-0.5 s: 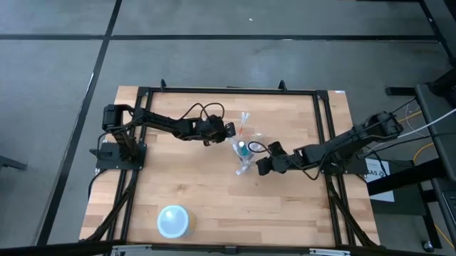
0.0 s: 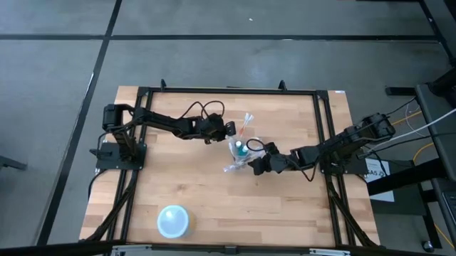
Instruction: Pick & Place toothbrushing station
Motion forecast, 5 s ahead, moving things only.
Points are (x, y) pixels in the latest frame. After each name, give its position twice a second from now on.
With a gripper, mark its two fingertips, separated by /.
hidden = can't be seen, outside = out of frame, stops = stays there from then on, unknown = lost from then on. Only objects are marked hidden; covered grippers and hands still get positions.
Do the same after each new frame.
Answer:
robot's left gripper: (233, 135)/(233, 135) (225, 126)/(225, 126) (198, 101)/(198, 102) (191, 107)/(191, 107) (184, 135)/(184, 135) (174, 134)/(174, 134) stops
robot's right gripper: (248, 164)/(250, 163) (252, 164)/(254, 163) (272, 155)/(273, 153) (297, 131)/(297, 127) (291, 138)/(291, 135) (287, 145)/(288, 141) (285, 152)/(285, 147) (287, 154)/(287, 149) (286, 150)/(285, 145) stops

